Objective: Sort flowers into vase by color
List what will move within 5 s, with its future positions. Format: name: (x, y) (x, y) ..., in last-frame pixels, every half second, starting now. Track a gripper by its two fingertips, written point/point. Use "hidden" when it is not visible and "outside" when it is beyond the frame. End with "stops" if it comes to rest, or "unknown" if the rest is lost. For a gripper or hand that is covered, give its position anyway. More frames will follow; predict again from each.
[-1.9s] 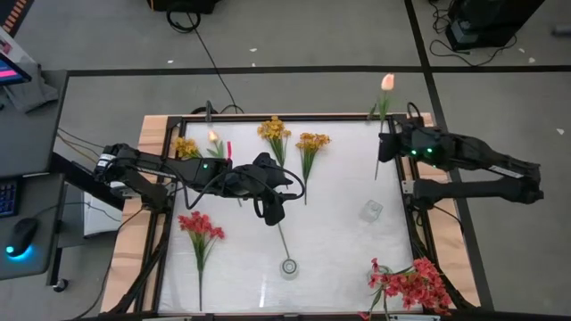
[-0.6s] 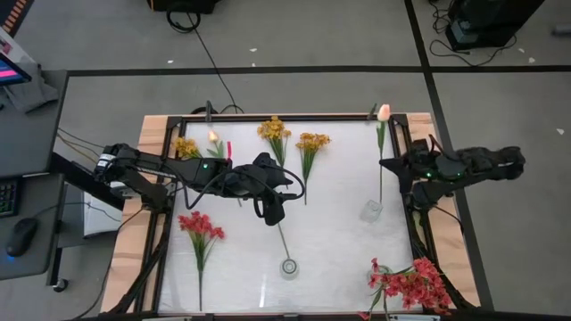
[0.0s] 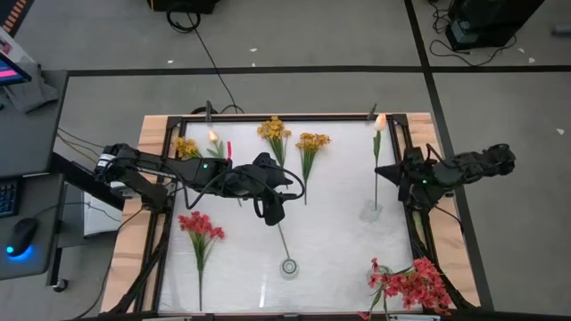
peach tulip: (378, 158) (378, 158) (374, 161) (371, 166) (369, 170) (369, 174) (369, 177) stops
robot's right gripper: (375, 170)/(375, 170) (376, 168)/(376, 168) (373, 172)/(373, 172) (370, 178)/(370, 178) (370, 183)/(370, 183) (370, 185)/(370, 185) (370, 185)/(370, 184) (371, 188)/(371, 186) (371, 192)/(371, 189) (373, 199)/(372, 196) (381, 185)/(380, 182)

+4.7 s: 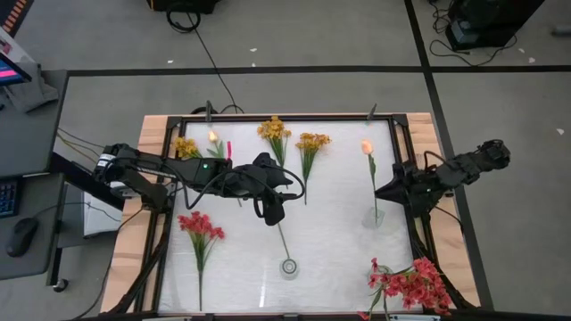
robot's left gripper: (292, 183)/(296, 195) (292, 183)/(296, 195) (292, 183)/(296, 195) (292, 183)/(296, 195) (293, 180)/(294, 192) (296, 179)/(301, 190) (298, 184)/(304, 188) (282, 192)/(291, 192) (234, 179)/(245, 179) (208, 156)/(219, 155) (186, 135)/(197, 133)
robot's right gripper: (376, 196)/(375, 193) (386, 175)/(385, 171) (408, 140)/(407, 136) (425, 110)/(425, 107) (392, 120)/(393, 117) (365, 131)/(366, 128) (360, 133)/(362, 130) (371, 128)/(372, 124) stops

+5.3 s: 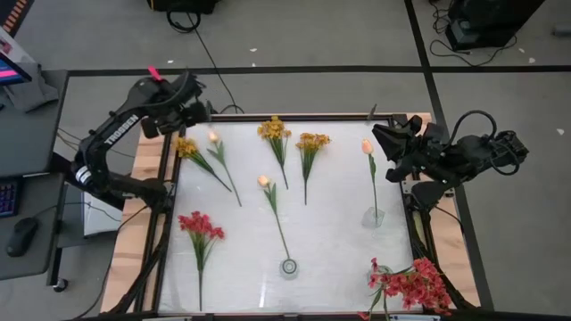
robot's left gripper: (176, 130)/(187, 127) (206, 132)/(215, 129) (240, 143)/(248, 139) (265, 143)/(273, 140) (272, 140)/(281, 140) (270, 146)/(279, 147) (272, 147)/(281, 148) (274, 152)/(283, 153) (275, 154)/(284, 156) (277, 157)/(285, 159) (282, 159)/(282, 159)

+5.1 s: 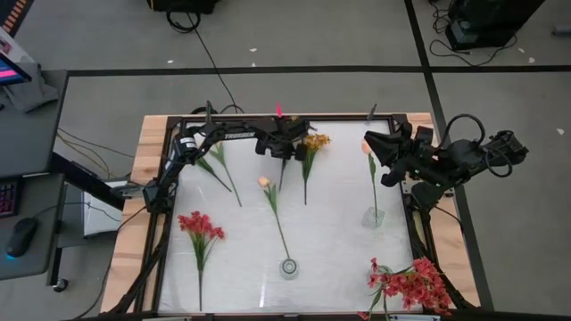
yellow flower bunch: (285, 147) (300, 141) (314, 135) (325, 134) (326, 156) (331, 180) (310, 185) (292, 190) (288, 202) (282, 215) (286, 223)
robot's left gripper: (285, 156)/(285, 156) (294, 125)/(295, 125) (299, 135)/(300, 135) (309, 158)/(309, 159) (303, 179)/(303, 180) (316, 193)/(316, 193) (289, 188)/(289, 189) (287, 197)/(287, 198) (287, 214)/(287, 215) (282, 233)/(282, 233) (288, 238)/(288, 239)

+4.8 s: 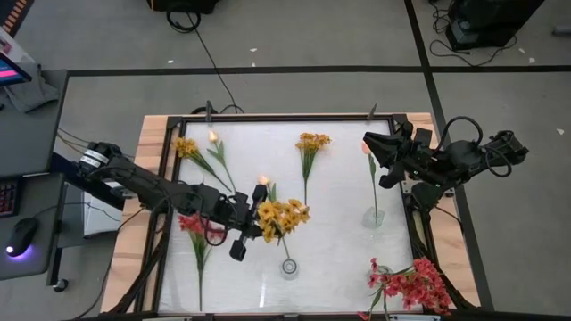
yellow flower bunch: (281, 220) (292, 228) (302, 237) (302, 249) (304, 256) (307, 257) (308, 257) (309, 256) (309, 257) (310, 264) (309, 267)
robot's left gripper: (283, 233)/(283, 234) (294, 244)/(293, 245) (298, 248)/(297, 249) (295, 258)/(295, 259) (299, 262)/(299, 263) (301, 263)/(301, 263) (300, 263)/(300, 263) stops

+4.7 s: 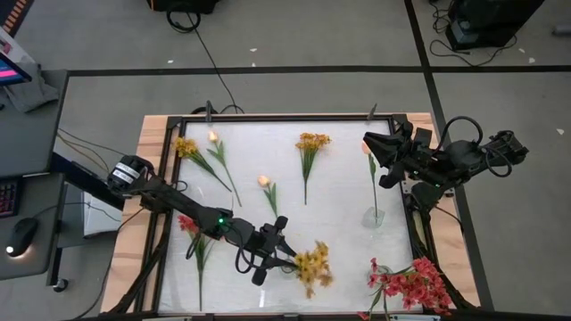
robot's left gripper: (300, 260)/(298, 267) (299, 260)/(296, 267) (296, 252)/(294, 258) (290, 218)/(289, 225) (285, 169)/(286, 174) (273, 130)/(277, 133) (300, 134)/(304, 135) (301, 153)/(305, 153) (300, 164)/(305, 165) stops

